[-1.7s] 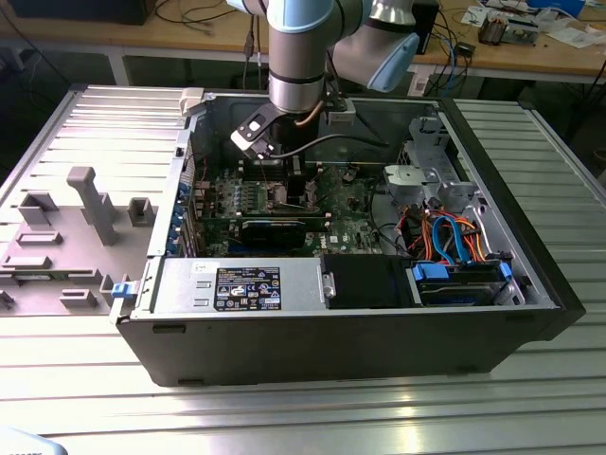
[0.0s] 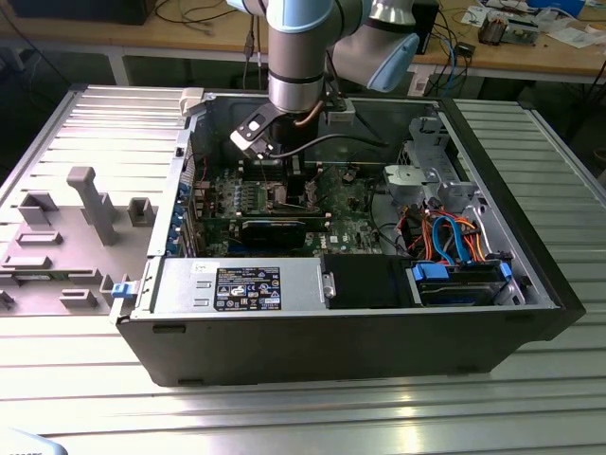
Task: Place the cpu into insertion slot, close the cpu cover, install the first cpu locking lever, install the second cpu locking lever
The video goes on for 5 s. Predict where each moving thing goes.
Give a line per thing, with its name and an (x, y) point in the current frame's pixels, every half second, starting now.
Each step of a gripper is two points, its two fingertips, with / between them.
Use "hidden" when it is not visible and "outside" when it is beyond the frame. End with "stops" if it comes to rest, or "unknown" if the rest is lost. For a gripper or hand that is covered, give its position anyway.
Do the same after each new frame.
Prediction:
gripper: (292, 205)/(289, 188) (292, 202)/(289, 183) (291, 196)/(290, 190) (291, 194)/(291, 194) (291, 195)/(291, 195) (291, 196)/(291, 195) (291, 195)/(291, 194) (291, 193)/(291, 193) (291, 191)/(291, 191) (292, 190)/(292, 190) (293, 185)/(293, 185)

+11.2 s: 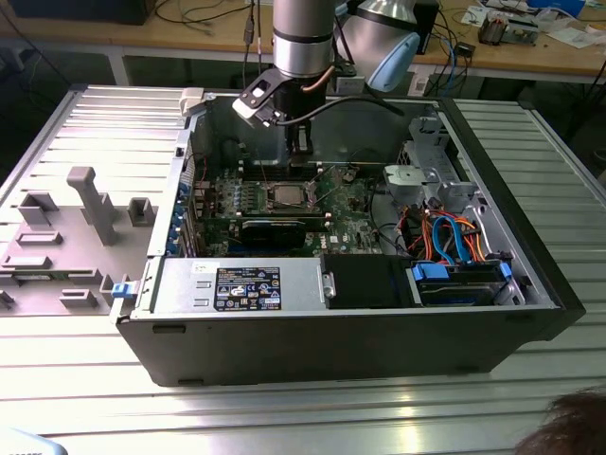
gripper: (295, 175)/(295, 175) (296, 175)/(296, 175) (296, 175)/(296, 175) (297, 175)/(297, 175) (298, 175)/(298, 175) (299, 175)/(299, 175) (300, 174)/(300, 174) (301, 171)/(301, 171) (302, 170)/(302, 170) (304, 169)/(304, 169) (307, 169)/(307, 169)

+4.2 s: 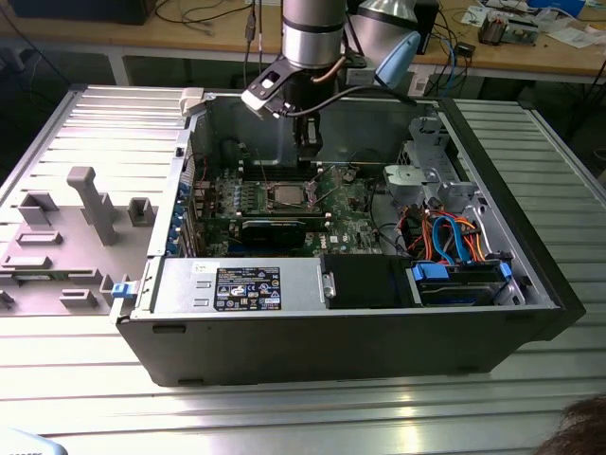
gripper: (302, 170)/(302, 170) (305, 169)/(305, 169) (308, 169)/(308, 169) (312, 169)/(312, 169) (318, 169)/(318, 169) (321, 169)/(321, 169) (326, 169)/(326, 169) (330, 169)/(330, 169) (334, 169)/(334, 169) (338, 169)/(338, 169) (343, 169)/(343, 169)

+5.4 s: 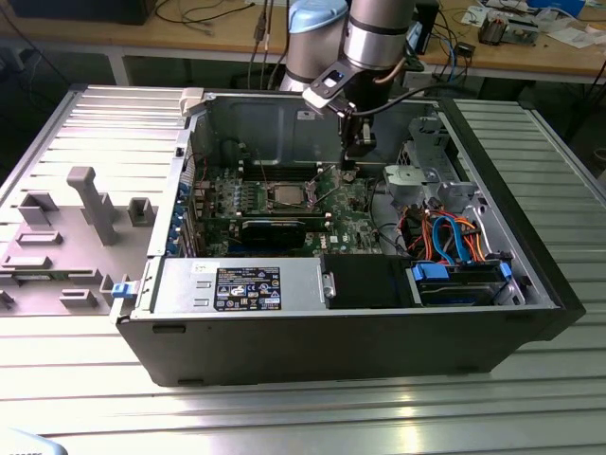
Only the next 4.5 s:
gripper: (347, 169)/(347, 169) (349, 169)/(349, 169) (350, 171)/(350, 171) (348, 175)/(348, 175) (347, 178)/(347, 178) (347, 178)/(347, 178) (343, 178)/(342, 178) (339, 178)/(339, 178) stops

